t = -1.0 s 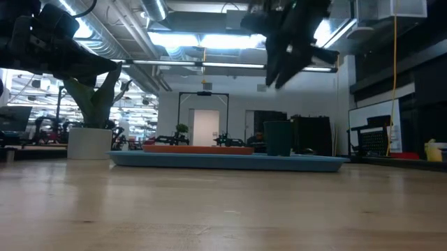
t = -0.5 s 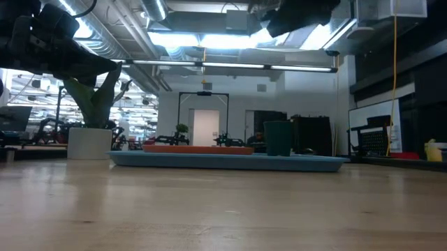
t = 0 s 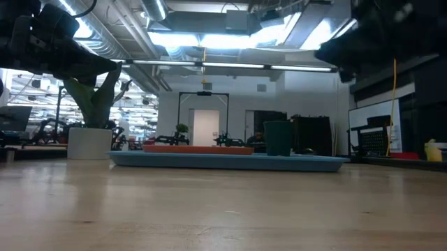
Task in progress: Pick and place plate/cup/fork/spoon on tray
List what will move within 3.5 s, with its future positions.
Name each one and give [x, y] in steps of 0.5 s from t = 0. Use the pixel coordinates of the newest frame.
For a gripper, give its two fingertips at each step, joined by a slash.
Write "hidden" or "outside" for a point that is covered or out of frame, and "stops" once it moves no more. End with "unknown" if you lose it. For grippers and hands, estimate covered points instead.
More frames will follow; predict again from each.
robot's right gripper: [316, 47]/[311, 54] [349, 56]/[343, 62] [350, 54]/[343, 60] [354, 20]/[348, 28] [357, 53]/[351, 59] [361, 38]/[355, 45] [363, 33]/[357, 40] [363, 34]/[356, 41]

